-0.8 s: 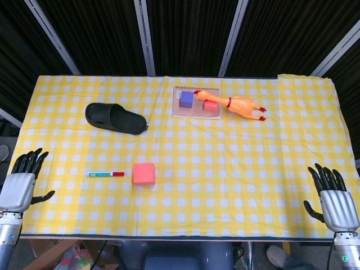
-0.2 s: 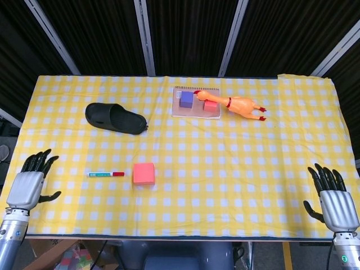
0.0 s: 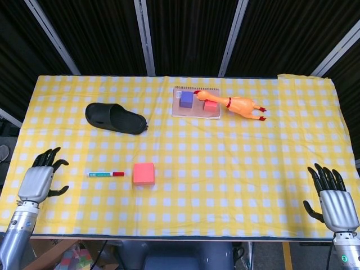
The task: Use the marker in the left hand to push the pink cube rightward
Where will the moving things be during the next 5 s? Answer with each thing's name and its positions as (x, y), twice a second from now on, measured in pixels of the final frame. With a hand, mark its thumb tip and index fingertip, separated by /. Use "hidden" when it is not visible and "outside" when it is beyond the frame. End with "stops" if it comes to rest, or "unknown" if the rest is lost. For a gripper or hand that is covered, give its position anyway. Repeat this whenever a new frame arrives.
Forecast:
teal marker with red cap: (106, 174) (106, 174) (106, 174) (106, 174) (109, 174) (119, 174) (132, 174) (141, 174) (159, 176) (172, 178) (173, 179)
large pink cube: (144, 174) (144, 174) (144, 174) (144, 174) (144, 174) (148, 174) (161, 176) (170, 178) (187, 181) (201, 185) (206, 187)
left robot hand: (68, 187)/(68, 164) (91, 180)/(91, 167) (101, 176)/(101, 169) (102, 175)/(102, 170) (105, 176)/(105, 171) (115, 176)/(115, 171) (128, 176)/(128, 171) (137, 176)/(137, 171) (155, 177)/(155, 172) (167, 179)/(168, 174) (169, 180)/(170, 175)

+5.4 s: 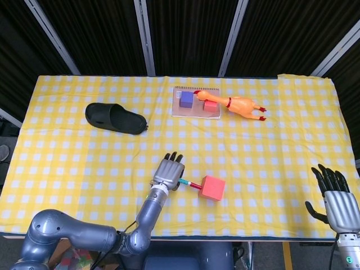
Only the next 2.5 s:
teal marker with red cap: (184, 182) (199, 188) (198, 185) (163, 171) (121, 170) (115, 176)
large pink cube: (212, 188) (226, 192) stops
left robot hand: (179, 182)/(181, 177) (194, 190)/(196, 184) (193, 186)/(195, 181) (157, 173)/(159, 167) (114, 172)/(115, 164) (101, 178)/(104, 158)

